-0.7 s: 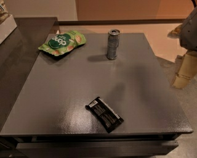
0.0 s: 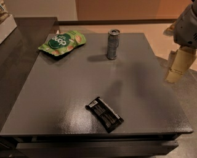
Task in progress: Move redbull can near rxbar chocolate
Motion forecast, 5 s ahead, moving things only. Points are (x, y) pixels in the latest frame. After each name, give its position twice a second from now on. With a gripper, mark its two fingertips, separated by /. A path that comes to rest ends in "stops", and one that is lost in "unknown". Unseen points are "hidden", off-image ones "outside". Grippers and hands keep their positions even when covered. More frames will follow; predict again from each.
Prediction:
silver Red Bull can: (113, 44) (113, 44) (113, 44) (113, 44) (113, 44) (113, 44) (113, 44) (113, 44) (115, 41) (118, 40) (120, 43)
robot gripper: (167, 83)/(164, 33) (149, 68)/(151, 33) (131, 54)/(139, 32) (121, 47)/(129, 29) (114, 44)/(121, 28) (110, 45)/(117, 29) (109, 45)/(115, 31) (110, 43)/(114, 35) (112, 40)/(115, 35) (115, 40)/(117, 34) (117, 43)/(120, 36)

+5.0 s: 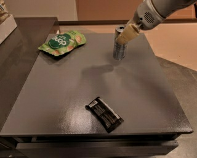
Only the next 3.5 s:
silver Red Bull can: (120, 43) (120, 51) (117, 61) (113, 71) (110, 75) (108, 78) (107, 79) (107, 80)
robot gripper: (117, 43)/(120, 36) (118, 51)/(120, 44) (115, 62)/(117, 54) (110, 71)/(112, 63) (107, 76)/(110, 68) (105, 79)/(108, 71) (104, 81)/(106, 73) (102, 90)/(108, 66)

